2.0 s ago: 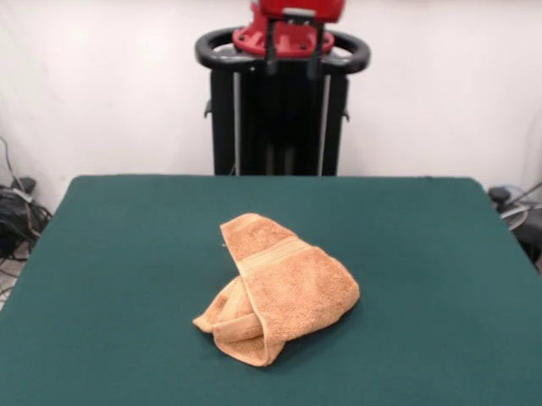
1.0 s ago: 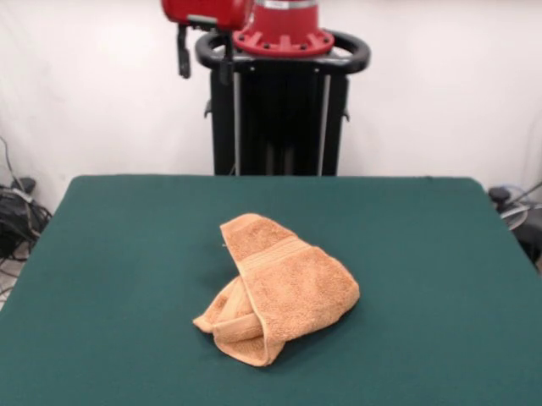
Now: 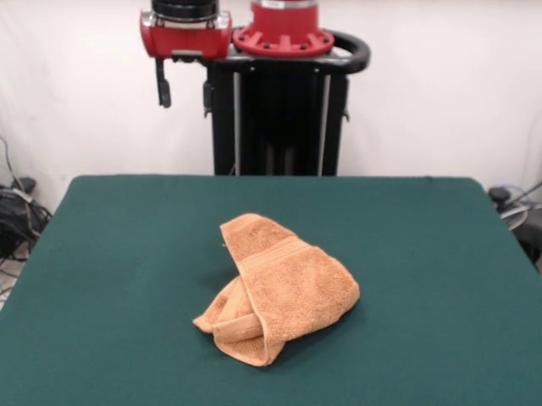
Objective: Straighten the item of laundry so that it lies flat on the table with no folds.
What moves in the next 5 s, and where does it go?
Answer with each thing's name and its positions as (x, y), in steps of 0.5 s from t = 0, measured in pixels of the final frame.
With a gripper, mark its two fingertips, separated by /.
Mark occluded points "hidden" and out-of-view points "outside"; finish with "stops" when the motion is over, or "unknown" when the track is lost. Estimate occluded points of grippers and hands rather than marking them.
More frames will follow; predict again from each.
gripper: (207, 105)/(177, 106) (205, 117)/(175, 118) (207, 132)/(178, 134) (200, 151)/(171, 154) (201, 166)/(172, 169) (212, 185)/(183, 189) (224, 203)/(195, 208) (217, 204)/(187, 209) (211, 199)/(181, 203) (206, 186)/(175, 190) (212, 189)/(180, 193)

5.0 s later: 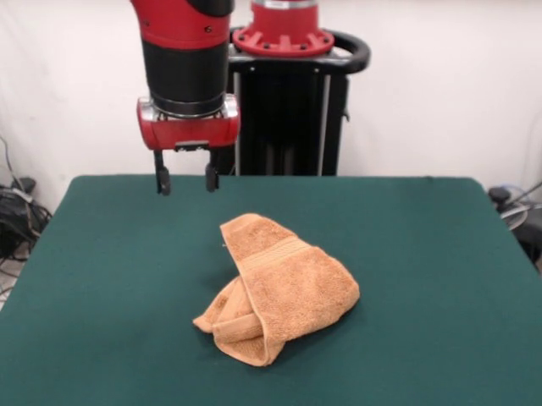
gripper: (210, 188)/(178, 192) (240, 200)/(208, 205) (275, 214)/(245, 221) (268, 212)/(237, 219) (243, 198)/(211, 203) (245, 197)/(212, 202) (261, 203)/(229, 209) (274, 213)/(244, 220) (276, 217)/(247, 225) stops

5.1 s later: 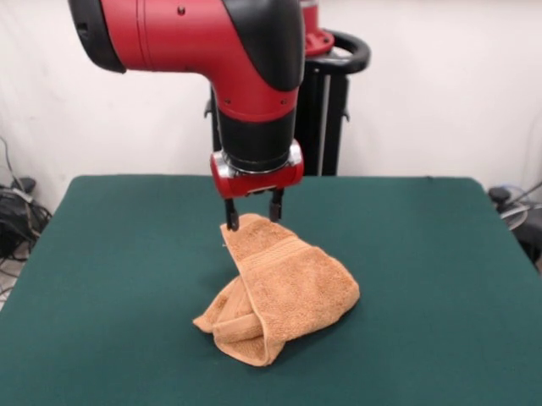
gripper: (273, 220)/(245, 228) (274, 238)/(248, 246) (269, 238)/(243, 245) (264, 237)/(239, 244) (265, 237)/(239, 244) (269, 241)/(243, 248) (273, 249)/(249, 256) (268, 256)/(257, 259) (263, 259)/(263, 259) (262, 258)/(262, 258) (249, 253)/(249, 253)

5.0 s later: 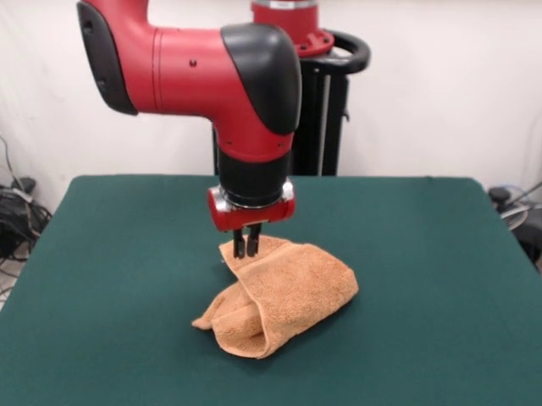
gripper: (249, 253)/(249, 253) (252, 247)/(227, 252) (251, 245)/(222, 250) (252, 244)/(224, 250) (279, 245)/(252, 252) (297, 246)/(271, 253) (296, 246)/(270, 253) (297, 246)/(271, 254) (293, 229)/(268, 236) (280, 204)/(256, 210) (280, 194)/(255, 199)

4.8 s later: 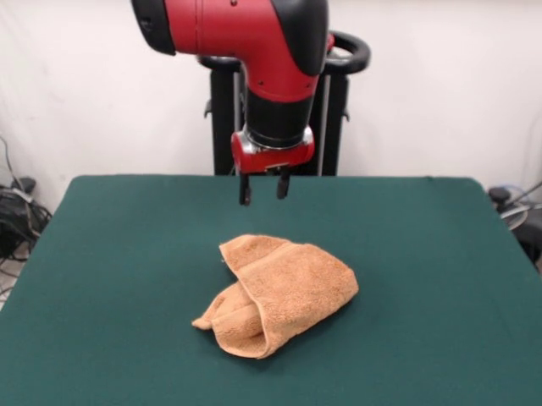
gripper: (279, 195)/(255, 201) (280, 193)/(256, 199) (280, 198)/(257, 204) (264, 199)/(241, 205) (249, 200)/(226, 206) (241, 199)/(219, 205) (244, 200)/(222, 205) (264, 207)/(243, 213) (267, 207)/(246, 214) (269, 218)/(249, 226) (269, 237)/(249, 243)

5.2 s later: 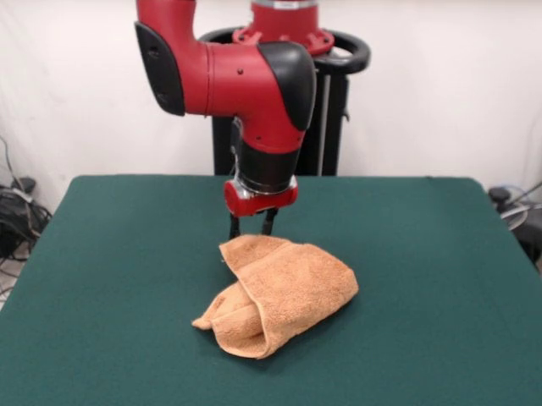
orange towel: (276, 294) (276, 294) (276, 294) (276, 298) (276, 301) (276, 302) (277, 302) (280, 303) (285, 303) (292, 304) (292, 304)
gripper: (263, 235)/(242, 241) (253, 231)/(232, 237) (253, 239)/(232, 244) (245, 258)/(222, 262) (225, 266)/(200, 269) (225, 266)/(199, 269) (228, 265)/(203, 268) (242, 267)/(220, 273) (259, 265)/(241, 272) (269, 268)/(255, 276) (259, 268)/(246, 276)

